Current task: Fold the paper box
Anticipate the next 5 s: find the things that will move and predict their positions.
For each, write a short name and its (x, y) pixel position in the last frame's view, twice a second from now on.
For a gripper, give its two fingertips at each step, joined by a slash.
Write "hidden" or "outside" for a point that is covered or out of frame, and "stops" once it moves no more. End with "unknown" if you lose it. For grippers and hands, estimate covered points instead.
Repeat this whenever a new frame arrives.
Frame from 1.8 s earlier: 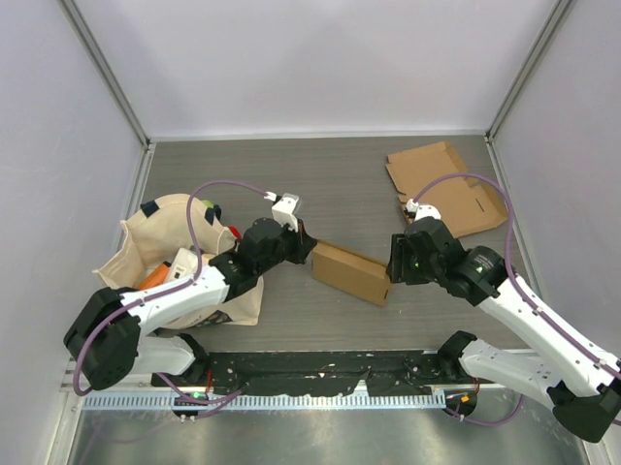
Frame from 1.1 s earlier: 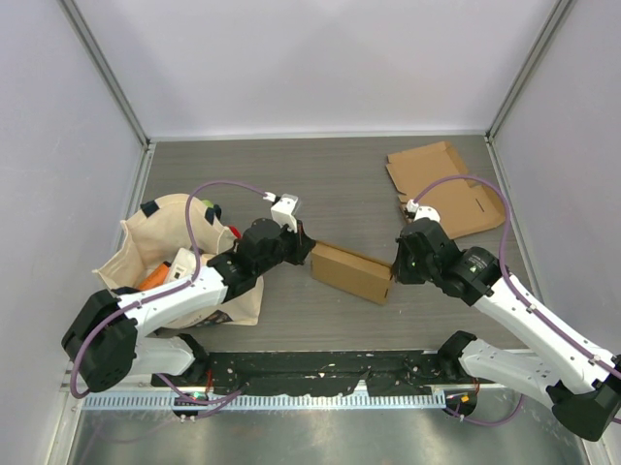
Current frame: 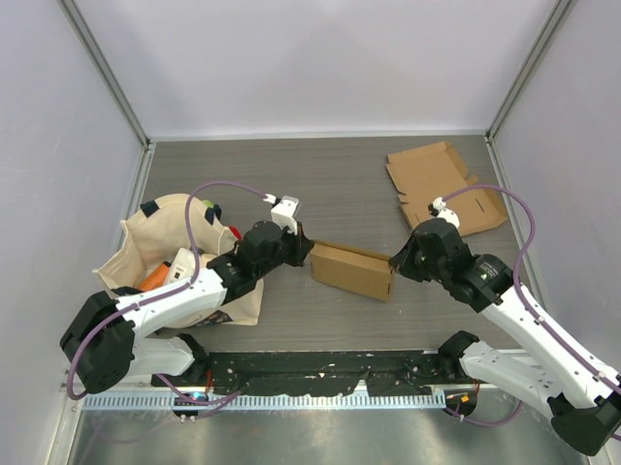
closed brown cardboard box: (352, 270) (350, 276) (352, 278) (352, 278) (351, 278) (347, 278) (343, 280) (343, 284) (343, 285) (341, 297) (340, 327)
robot's left gripper: (313, 243)/(313, 243) (314, 248)/(314, 248) (315, 250)/(315, 250) (315, 250)/(315, 251) (314, 251)/(314, 251) (298, 256)/(317, 263) (307, 248)/(311, 248) (311, 263)/(311, 263) (309, 262)/(311, 263) (306, 268)/(311, 268) (309, 271)/(327, 280)
robot's right gripper: (392, 262)/(392, 262) (392, 275)/(392, 275) (385, 261)/(411, 274) (381, 263)/(400, 279) (383, 267)/(397, 280) (380, 269)/(390, 278) (380, 269)/(390, 277) (379, 270)/(395, 281) (376, 272)/(395, 286) (376, 272)/(388, 293) (366, 288)/(387, 297)

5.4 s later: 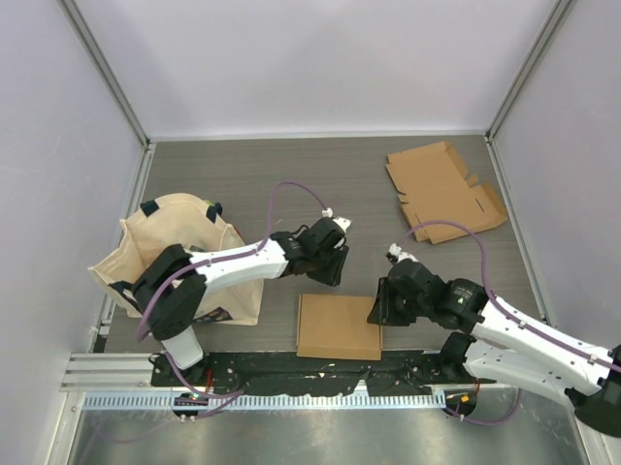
closed brown cardboard box: (340, 327) (340, 327) (343, 310) (347, 292) (342, 280) (340, 277) (341, 278) (336, 277) (337, 268) stops
robot's left gripper: (330, 278)/(339, 282) (319, 261)/(333, 263) (320, 251)/(334, 252) (331, 234)/(341, 235) (349, 255)/(349, 255) (333, 247)/(341, 248) (309, 249)/(317, 251) (306, 265)/(308, 265) (296, 259)/(305, 261) (295, 266)/(302, 267) (297, 272)/(297, 272)
robot's right gripper: (369, 321)/(376, 321) (339, 361)/(339, 361) (359, 308)/(359, 308) (387, 319)/(388, 320) (382, 306)/(383, 306) (381, 291)/(381, 291) (354, 312)/(355, 313) (330, 314)/(330, 314) (343, 306)/(343, 306) (351, 316)/(352, 316) (332, 310)/(332, 310)

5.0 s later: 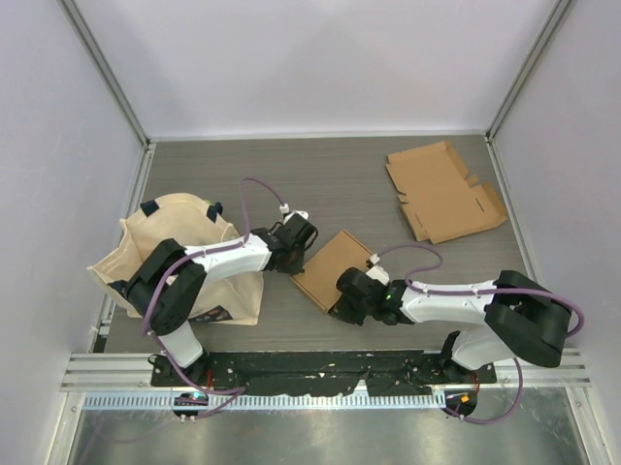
closed brown cardboard box: (335, 272) (346, 267) (350, 264) (345, 261) (332, 247) (304, 215) stops
unfolded cardboard box blank: (445, 192) (445, 192) (445, 192) (445, 192) (445, 192) (445, 192) (445, 192) (434, 208) (423, 225) (404, 242) (384, 239)
robot's left gripper: (296, 272)/(297, 272) (298, 269)/(305, 271) (291, 251)/(308, 253) (292, 231)/(313, 235) (280, 207)/(302, 213) (270, 213)/(292, 220) (278, 212)/(301, 221) (313, 239)/(331, 246) (315, 250)/(338, 256) (330, 235)/(357, 243) (347, 241)/(349, 241)
robot's right gripper: (331, 310)/(332, 310) (350, 307)/(350, 308) (376, 275)/(400, 286) (358, 264)/(375, 275) (346, 255)/(355, 260) (314, 198)/(324, 200) (377, 182)/(402, 185) (407, 225)/(422, 223) (399, 218)/(399, 219) (371, 211)/(371, 212) (374, 193)/(374, 207)

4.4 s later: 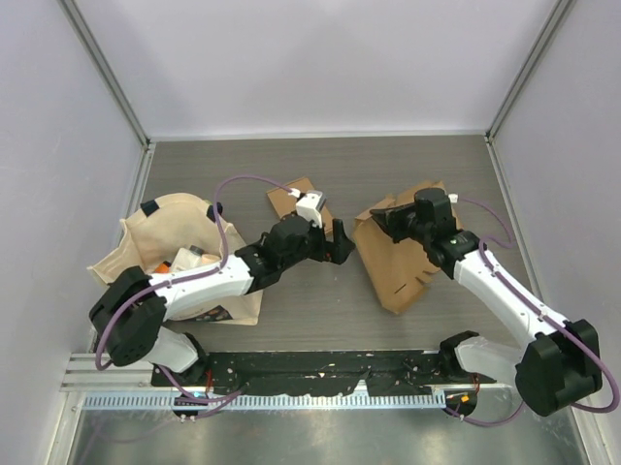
unfolded cardboard box blank: (406, 242) (386, 239) (367, 236) (363, 254) (358, 272) (346, 283) (349, 261) (353, 249) (353, 246) (353, 244) (360, 222)
robot's left gripper: (326, 237)/(354, 244) (347, 240)/(352, 241) (326, 232)/(326, 233) (317, 251)/(317, 252) (317, 253)/(317, 254) (313, 244)/(317, 248) (265, 216)/(296, 225) (281, 221)/(309, 224) (297, 210)/(316, 212) (315, 201)/(317, 202) (311, 212)/(312, 212)
robot's right gripper: (373, 212)/(373, 213) (371, 200)/(371, 203) (371, 196)/(395, 187) (348, 218)/(360, 193) (346, 229)/(360, 205) (353, 224)/(353, 223) (389, 209)/(390, 208) (400, 220)/(401, 219) (401, 224)/(401, 224) (399, 226)/(400, 225) (382, 197)/(412, 183)

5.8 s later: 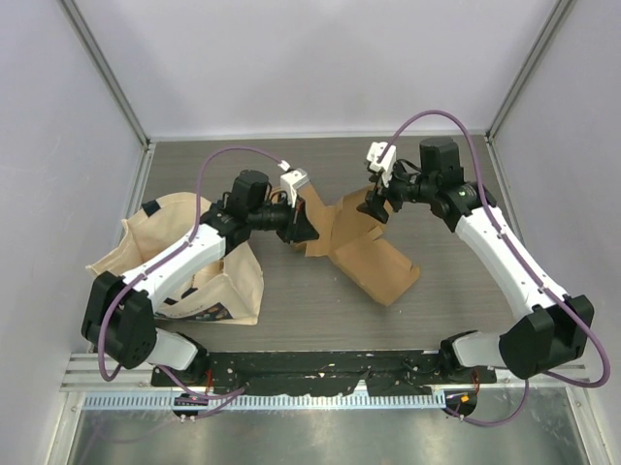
unfolded cardboard box blank: (360, 244) (358, 247) (352, 248) (350, 251) (348, 252) (348, 248) (358, 258) (360, 261) (357, 258) (351, 252) (359, 260)
robot's left gripper: (319, 235)/(319, 235) (319, 235)/(319, 236) (304, 218)/(316, 228) (334, 171)/(342, 175) (346, 191)/(347, 191) (342, 199)/(350, 202) (316, 213)/(322, 215) (294, 226)/(298, 226) (320, 227)/(321, 226) (331, 234)/(331, 234) (313, 239)/(328, 237)
robot's right gripper: (359, 207)/(370, 179) (350, 204)/(352, 193) (363, 198)/(363, 198) (367, 200)/(367, 200) (366, 201)/(366, 200) (367, 202)/(367, 201) (373, 207)/(374, 206) (374, 207)/(374, 206) (371, 205)/(372, 204) (366, 206)/(367, 206) (374, 210)/(374, 209)

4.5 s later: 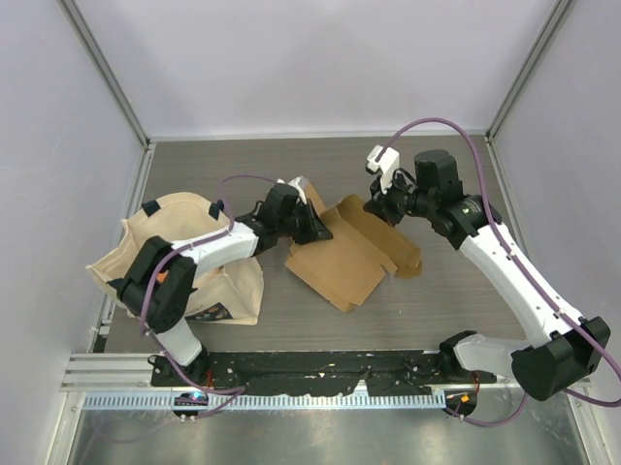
unfolded cardboard box blank: (350, 252) (360, 260) (369, 268) (368, 271) (365, 274) (361, 272) (364, 280) (368, 286) (369, 287) (371, 289) (372, 293)
robot's left gripper: (331, 236)/(331, 236) (313, 236)/(329, 235) (332, 201)/(350, 205) (341, 214)/(349, 216) (346, 218)/(355, 221) (356, 223)/(362, 225) (341, 230)/(353, 233) (325, 229)/(341, 234) (337, 224)/(347, 227) (342, 222)/(343, 223) (337, 232)/(337, 232)
robot's right gripper: (365, 207)/(366, 206) (374, 211)/(374, 210) (369, 219)/(369, 218) (367, 220)/(367, 219) (364, 220)/(365, 220) (361, 220)/(362, 220) (361, 225)/(361, 224) (363, 230)/(364, 229) (363, 231)/(363, 231) (361, 230)/(362, 228) (371, 216)/(406, 213)

